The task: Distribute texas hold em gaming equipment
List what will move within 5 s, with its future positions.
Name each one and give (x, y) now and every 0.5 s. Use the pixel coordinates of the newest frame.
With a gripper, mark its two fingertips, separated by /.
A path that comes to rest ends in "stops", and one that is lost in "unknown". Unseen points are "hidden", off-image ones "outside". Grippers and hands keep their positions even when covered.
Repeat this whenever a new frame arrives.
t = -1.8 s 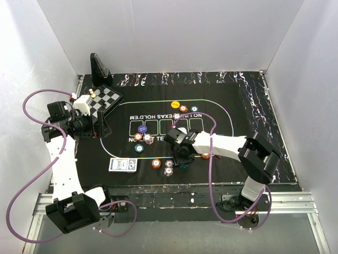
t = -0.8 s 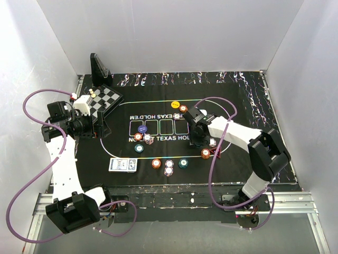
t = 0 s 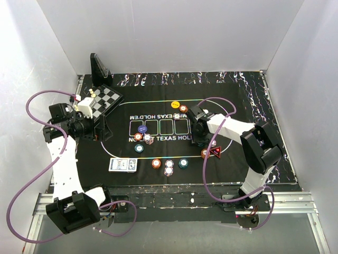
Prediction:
deck of playing cards: (123, 165) (123, 165) (123, 165) (123, 165) (123, 165) (123, 165) (123, 165) (123, 165) (123, 165) (123, 166) (124, 155)
robot's left gripper: (95, 131)/(112, 134) (100, 130)/(115, 136) (107, 133)/(120, 142) (120, 149)/(125, 167) (125, 153)/(124, 173) (123, 158)/(121, 176) (122, 156)/(121, 173) (122, 156)/(120, 173) (122, 157)/(120, 175) (122, 161)/(120, 171) (122, 155)/(121, 166)
robot's right gripper: (197, 144)/(204, 143) (194, 140)/(204, 139) (192, 137)/(203, 136) (190, 128)/(203, 128) (189, 129)/(202, 129) (188, 128)/(201, 127) (186, 128)/(198, 128) (186, 130)/(198, 129) (185, 131)/(197, 130) (185, 132)/(196, 131) (179, 134)/(191, 133)

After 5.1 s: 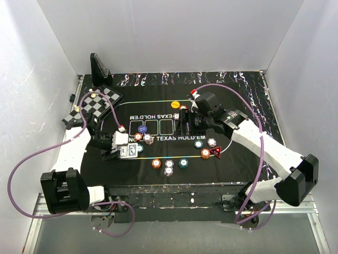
deck of playing cards: (125, 151) (130, 123) (132, 124) (134, 124) (135, 125) (136, 128) (135, 128) (134, 129) (134, 130) (134, 131) (135, 133)
robot's left gripper: (122, 146)/(121, 159) (126, 119)/(127, 132) (132, 119)/(133, 132) (135, 120)/(136, 133) (135, 121)/(136, 134) (131, 118)/(136, 136) (131, 123)/(136, 140) (132, 121)/(136, 140) (133, 125)/(135, 144) (135, 125)/(136, 140) (134, 129)/(135, 143)
robot's right gripper: (174, 135)/(186, 134) (148, 133)/(157, 135) (141, 127)/(150, 129) (136, 126)/(142, 128) (138, 128)/(139, 129) (139, 131)/(140, 132) (139, 131)/(139, 132) (134, 131)/(135, 132) (134, 132)/(135, 133) stops

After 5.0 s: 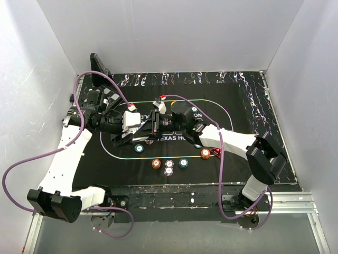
deck of playing cards: (135, 133) (135, 137) (134, 139) (133, 139) (134, 140) (135, 141) (136, 141) (137, 141) stops
blue-backed playing card: hidden hidden hidden hidden hidden (139, 139) (143, 138) (147, 136) (147, 132) (144, 126) (140, 121)
robot's left gripper: (134, 129)/(135, 143) (134, 132)/(135, 146) (132, 134)/(132, 149) (132, 133)/(133, 147) (131, 133)/(133, 148) (132, 136)/(134, 150) (132, 135)/(134, 149) (134, 137)/(136, 150) (135, 136)/(137, 150) (134, 138)/(137, 152) (134, 141)/(136, 155)
robot's right gripper: (134, 135)/(135, 136) (137, 132)/(140, 135) (136, 129)/(140, 132) (134, 137)/(140, 140) (139, 138)/(143, 140) (139, 137)/(143, 140) (145, 136)/(147, 137) (151, 134)/(152, 135) (156, 131)/(156, 131) (165, 123)/(165, 123) (155, 114)/(155, 114)

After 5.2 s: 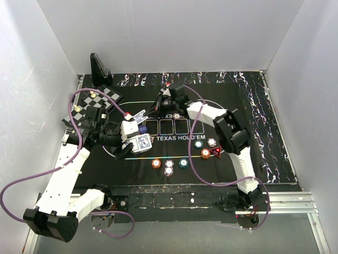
blue-backed playing card: (138, 118) (135, 126) (134, 128) stops
blue-backed playing card: hidden hidden hidden hidden hidden hidden hidden (142, 138) (142, 138) (145, 137) (149, 135)
robot's right gripper: (143, 115)/(143, 115) (133, 123)/(133, 123) (135, 123)/(140, 126) (142, 107)/(151, 114) (148, 122)/(156, 129) (143, 131)/(151, 136) (140, 137)/(145, 140) (142, 140)/(145, 143) (143, 138)/(146, 140) (148, 136)/(150, 138) (153, 134)/(153, 134)

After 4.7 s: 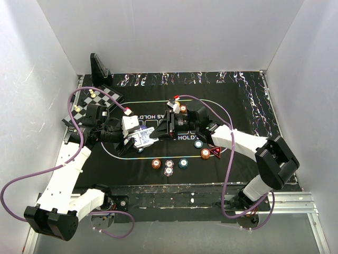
blue-backed playing card: (147, 136) (152, 134) (167, 120) (175, 99) (170, 94) (170, 100) (171, 104) stops
robot's right gripper: (150, 135)/(151, 137) (157, 132)/(157, 132) (172, 118)/(172, 118) (182, 94)/(182, 94) (171, 91)/(171, 91) (172, 97)/(176, 102) (175, 90)/(183, 99) (159, 113)/(168, 118) (146, 133)/(154, 137) (139, 133)/(144, 138) (140, 135)/(144, 138)

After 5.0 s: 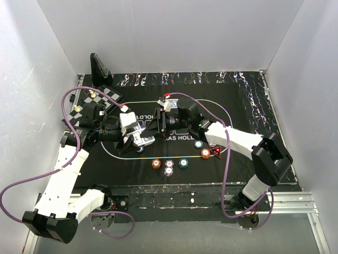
blue-backed playing card: hidden (147, 135) (153, 134) (162, 130) (180, 130) (191, 140) (190, 148) stops
robot's right gripper: (141, 135)/(144, 138) (146, 134)/(148, 137) (153, 132)/(154, 134) (161, 127)/(161, 127) (184, 126)/(184, 126) (194, 139)/(194, 139) (192, 147)/(192, 147) (192, 141)/(198, 143) (180, 122)/(191, 127) (149, 125)/(157, 129) (140, 131)/(146, 136)

